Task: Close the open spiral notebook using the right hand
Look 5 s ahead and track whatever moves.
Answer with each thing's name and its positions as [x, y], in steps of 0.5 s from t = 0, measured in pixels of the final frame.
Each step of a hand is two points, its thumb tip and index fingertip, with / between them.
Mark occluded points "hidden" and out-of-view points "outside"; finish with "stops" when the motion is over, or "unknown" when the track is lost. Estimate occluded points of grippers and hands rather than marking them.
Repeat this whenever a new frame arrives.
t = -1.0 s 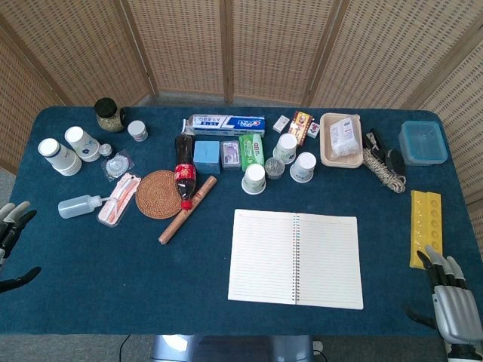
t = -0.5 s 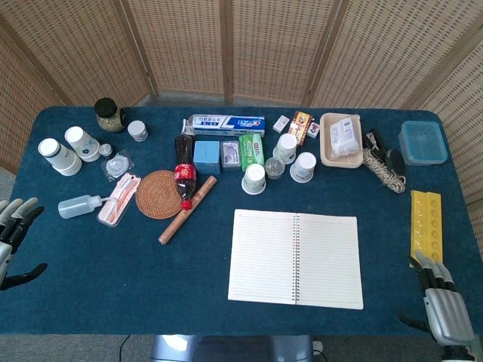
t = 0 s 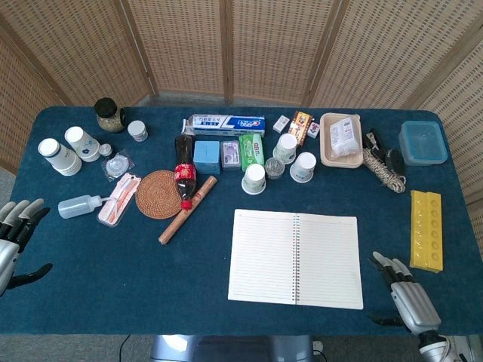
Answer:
white spiral notebook: [296, 259] [296, 259] [296, 259] [298, 260] [307, 267] [320, 277] [327, 281] stops
left robot hand: [52, 265]/[50, 209] [58, 265]/[57, 208] [62, 263]/[61, 207] [64, 264]/[63, 208] [67, 265]/[67, 208] [70, 265]/[71, 209] [72, 264]/[73, 208] [72, 264]/[72, 209] [75, 263]/[77, 209] [78, 263]/[81, 209] [73, 261]/[73, 205]
right robot hand: [368, 316]/[369, 259] [329, 310]/[325, 256] [317, 314]/[308, 265] [319, 321]/[309, 274] [329, 333]/[319, 285] [342, 345]/[332, 296] [351, 352]/[343, 302] [358, 349]/[353, 293] [374, 348]/[371, 295] [380, 351]/[377, 300] [381, 347]/[374, 300]

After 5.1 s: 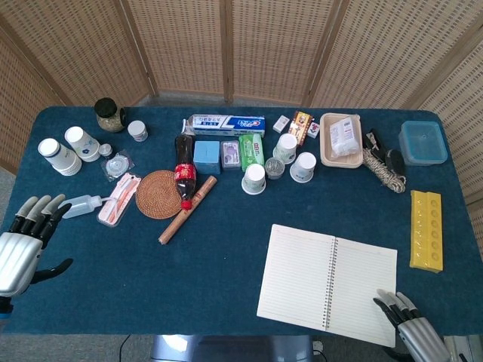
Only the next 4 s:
white spiral notebook: [329, 283] [327, 280] [318, 272] [312, 268] [302, 265] [286, 260] [278, 260] stops
left robot hand: [72, 260]/[71, 204] [71, 260]/[68, 204] [69, 260]/[66, 204] [66, 261]/[61, 204] [63, 262]/[57, 206] stops
right robot hand: [382, 346]/[374, 299] [380, 341]/[368, 305] [370, 330]/[357, 282] [361, 320]/[349, 267] [339, 309]/[340, 256] [305, 294]/[314, 245] [282, 294]/[278, 246] [280, 292]/[265, 245] [320, 279]/[303, 231]

